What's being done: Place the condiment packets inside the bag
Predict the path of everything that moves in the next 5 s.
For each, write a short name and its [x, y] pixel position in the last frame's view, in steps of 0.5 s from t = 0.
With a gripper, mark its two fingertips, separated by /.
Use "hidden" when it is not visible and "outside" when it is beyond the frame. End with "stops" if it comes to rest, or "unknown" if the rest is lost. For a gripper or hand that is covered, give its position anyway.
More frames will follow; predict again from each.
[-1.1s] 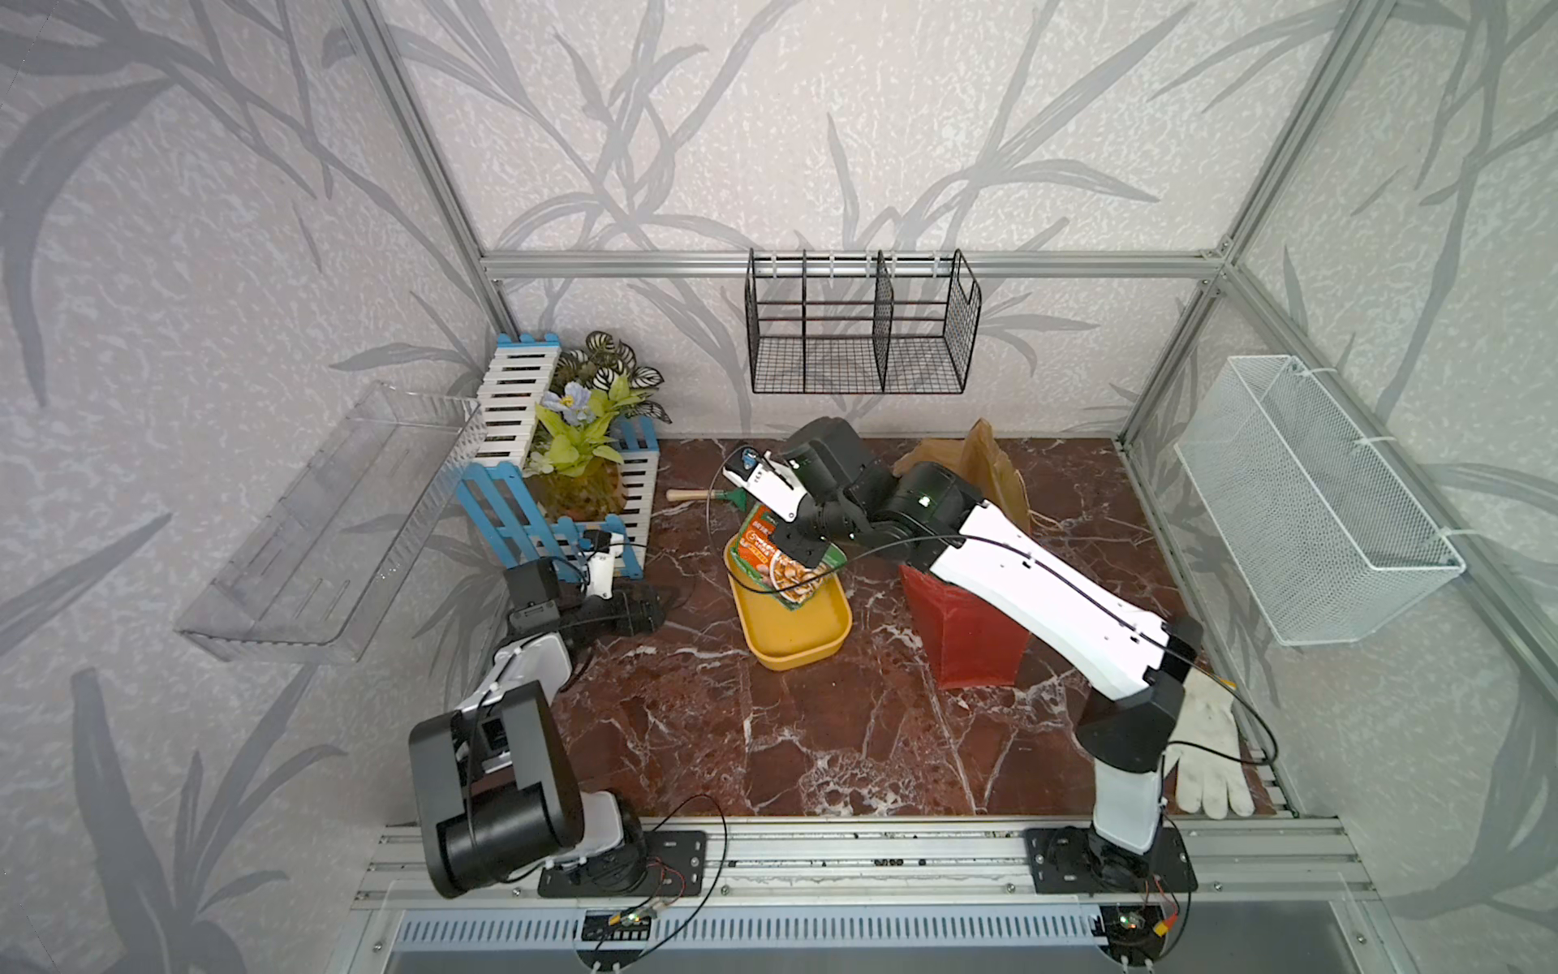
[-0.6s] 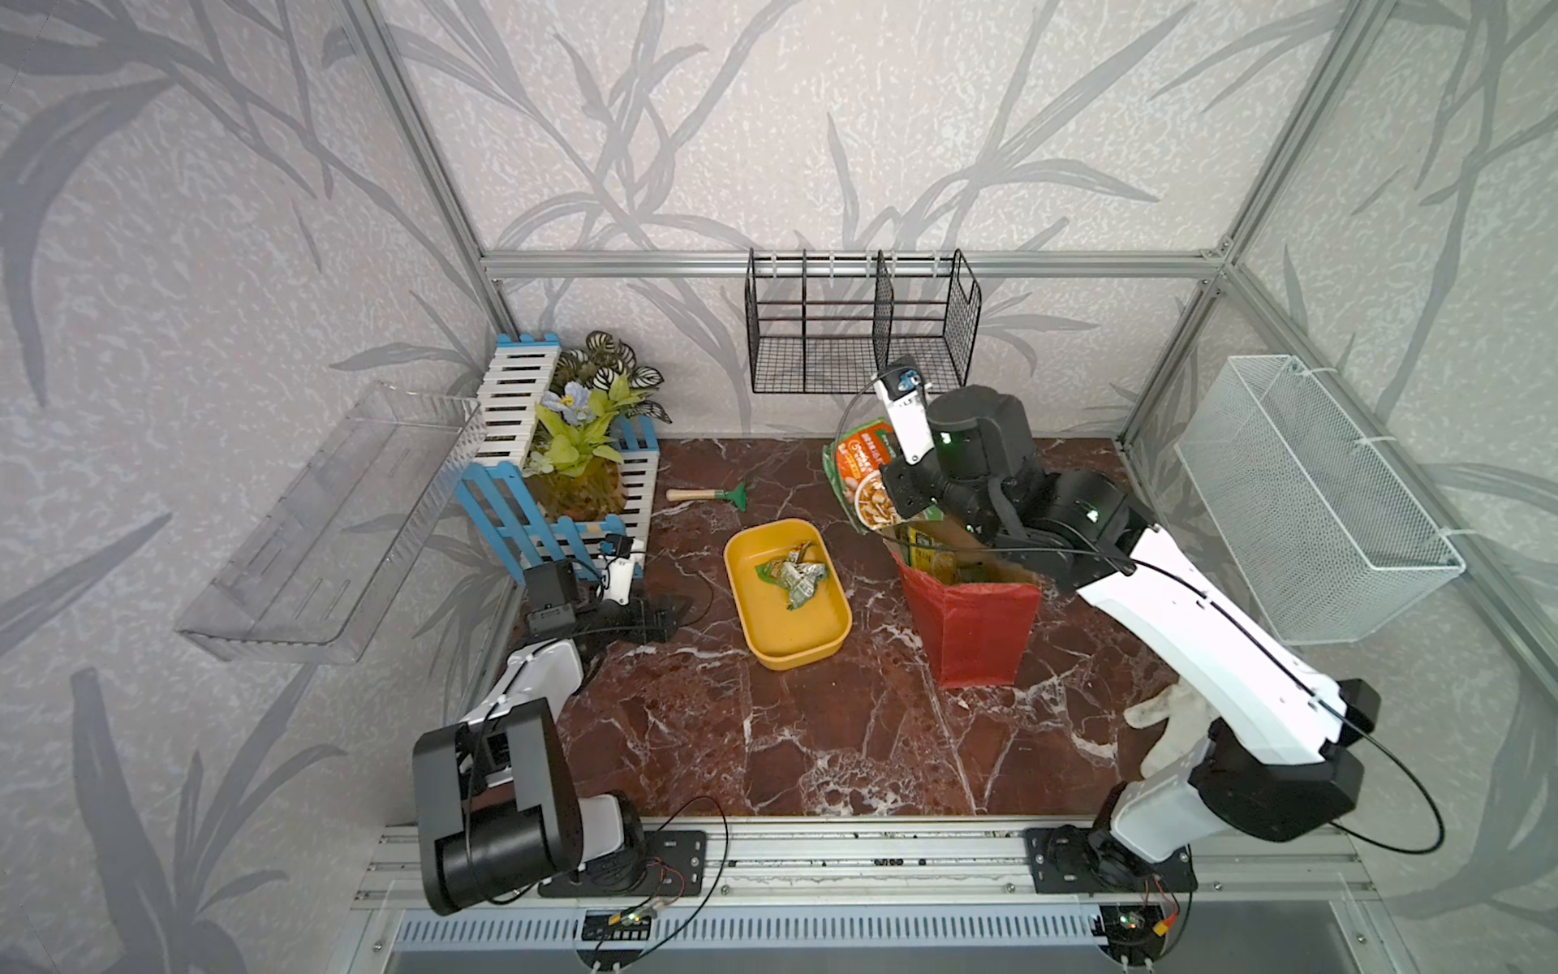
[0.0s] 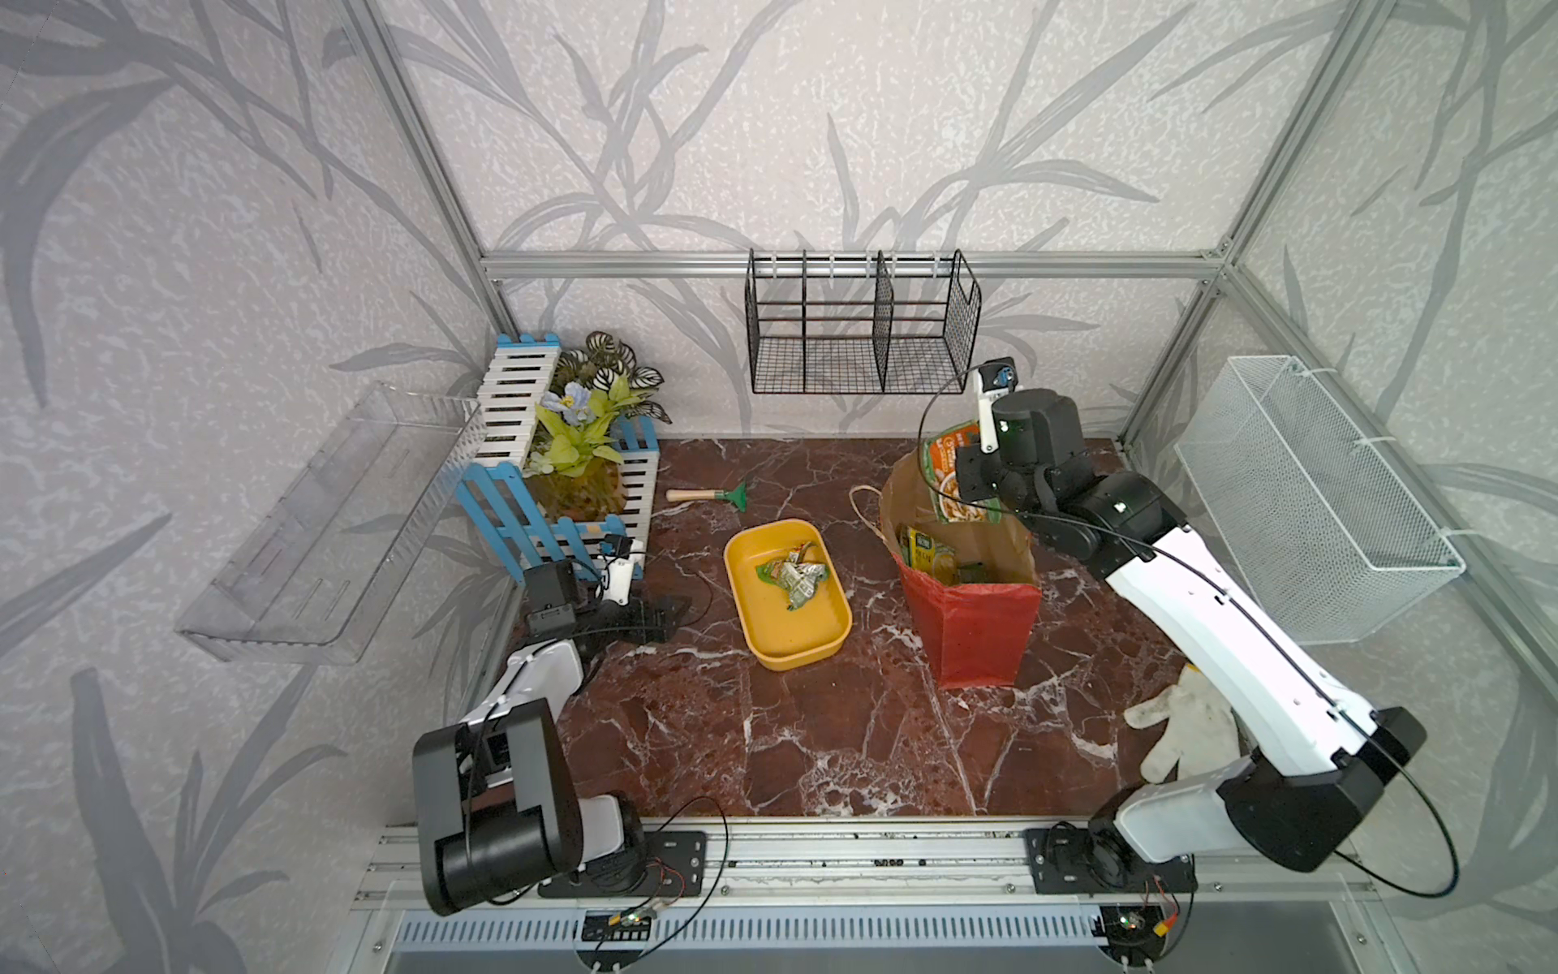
green and silver condiment packet: [791, 575] [791, 575] [791, 575] [791, 575] [791, 575] [791, 575] [791, 575] [793, 577] [783, 571] [749, 536] [872, 465]
robot's left gripper: [644, 591]/[689, 599] [642, 591]/[688, 599] [634, 592]/[681, 597] [592, 597]/[638, 588] [587, 595]/[633, 583] [584, 592]/[629, 580] [584, 591]/[629, 580] [585, 591]/[631, 580] [586, 590]/[631, 579] [586, 590]/[631, 578] [612, 581]/[660, 580]
robot's right gripper: [976, 440]/[976, 440] [986, 446]/[986, 446] [928, 453]/[978, 436] [797, 519]/[843, 473] [768, 557]/[806, 518] [774, 579]/[810, 546] [776, 581]/[808, 555] [789, 574]/[804, 563] [785, 567]/[792, 562] [758, 537]/[765, 530] [893, 478]/[903, 473]

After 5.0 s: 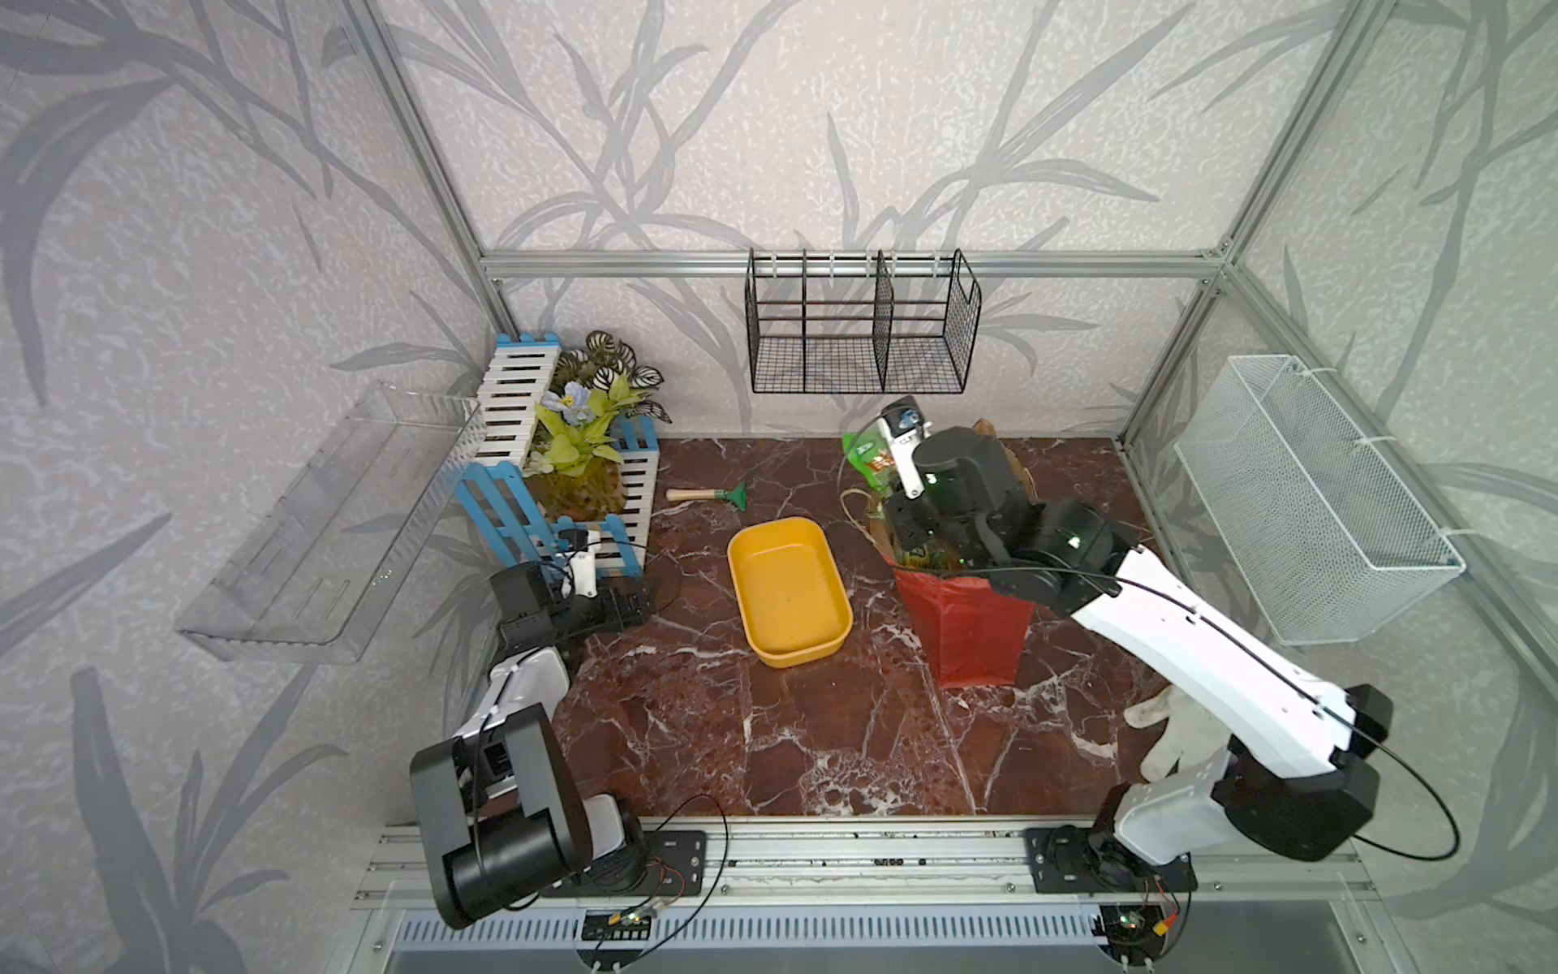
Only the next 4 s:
green and silver condiment packet: [872, 465] [954, 499] [939, 555] stops
robot's left gripper: [612, 581]/[660, 580] [650, 591]/[699, 603] [645, 591]/[694, 602] [625, 583]/[679, 589] [623, 568]/[680, 568] [623, 573]/[682, 572] [616, 563]/[677, 559] stops
robot's right gripper: [893, 478]/[903, 473] [968, 499]/[978, 497] [954, 491]/[998, 483] [1047, 497]/[1125, 506] [1112, 587]/[1178, 619] [1083, 588]/[1146, 612] [1045, 582]/[1104, 593] [1042, 556]/[1100, 567] [1042, 558]/[1100, 569]

